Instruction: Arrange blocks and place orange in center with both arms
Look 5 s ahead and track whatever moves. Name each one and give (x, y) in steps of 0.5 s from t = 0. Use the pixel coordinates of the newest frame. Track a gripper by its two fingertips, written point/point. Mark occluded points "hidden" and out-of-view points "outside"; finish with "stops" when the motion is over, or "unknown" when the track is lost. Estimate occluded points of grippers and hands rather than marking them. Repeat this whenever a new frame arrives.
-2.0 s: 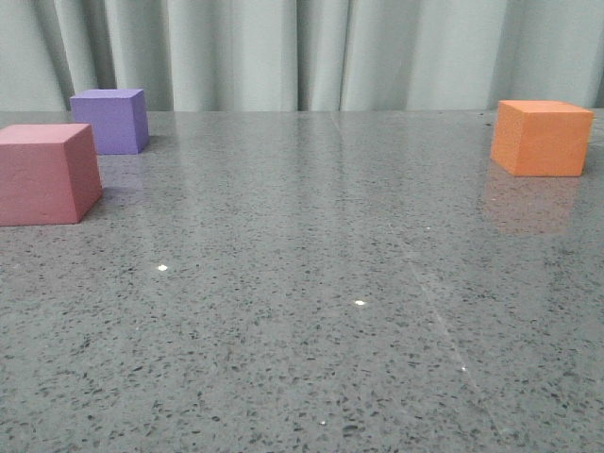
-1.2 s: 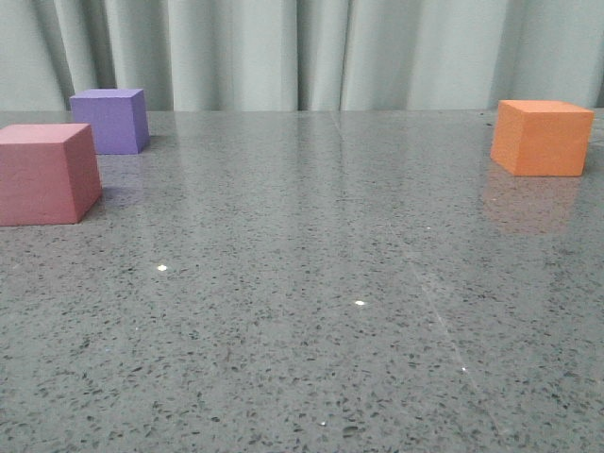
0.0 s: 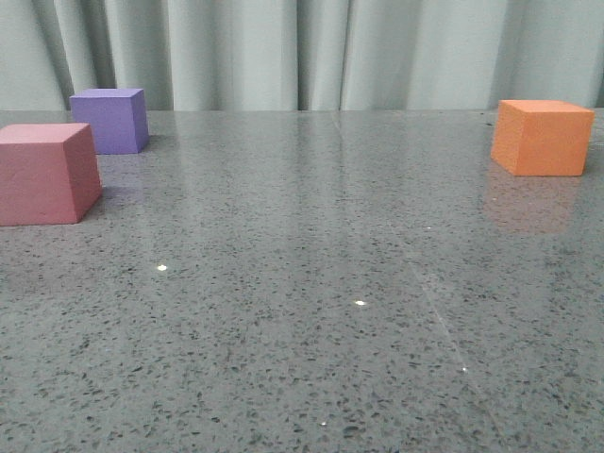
orange block: (542, 138) (542, 138) (542, 138) (542, 138) (542, 138) (542, 138) (542, 138) (539, 138) (533, 131) (407, 59) (356, 100)
robot's right gripper: outside outside outside outside (549, 23)/outside (521, 71)/(585, 84) (501, 109)/(563, 122) (503, 128)/(555, 139) (497, 121)/(548, 132) (377, 49)/(428, 63) (274, 98)/(329, 112)

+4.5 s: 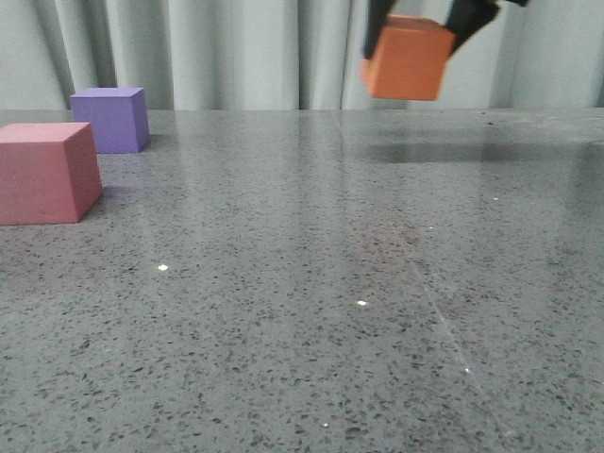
orange block: (407, 59) (356, 100) (305, 142) (302, 143) stops
robot's left gripper: outside outside outside outside outside outside outside outside outside outside (293, 57)/(312, 74)
robot's right gripper: (377, 49)/(428, 63) (274, 98)/(329, 112) (271, 134)/(325, 146) (264, 140)/(324, 154) (265, 44)/(329, 67) outside outside/(449, 17) outside outside stops

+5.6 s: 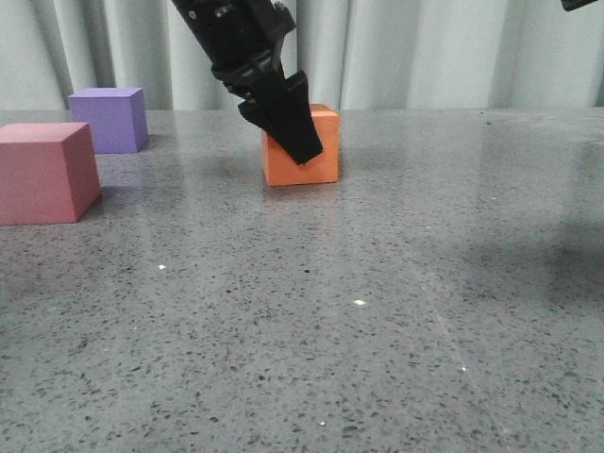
orange block: (300, 144) (256, 96) (212, 48) (168, 0) hidden (52, 54) (70, 90) (83, 124) (85, 125) (86, 131) (85, 141)
robot's left gripper: (293, 120)/(311, 141) (294, 128)/(307, 142) (272, 74)/(295, 78) outside outside (29, 61)/(80, 59) (53, 102)/(100, 99) (64, 121)/(109, 119) (67, 126)/(116, 122) (61, 126)/(114, 123) (52, 126)/(121, 123)

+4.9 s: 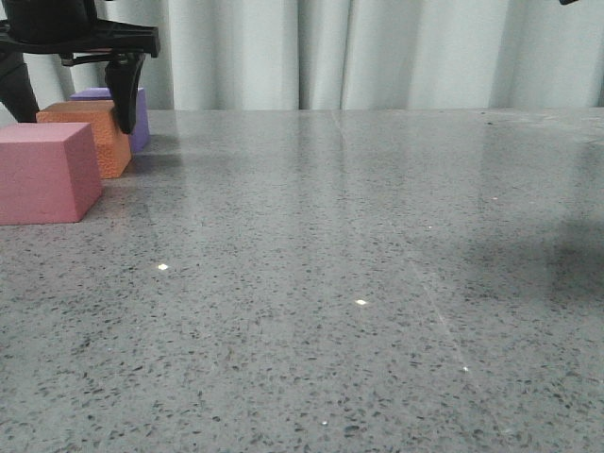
robot's left gripper: (52, 126)/(121, 123) (34, 28)/(107, 19) outside outside outside outside outside outside outside outside outside

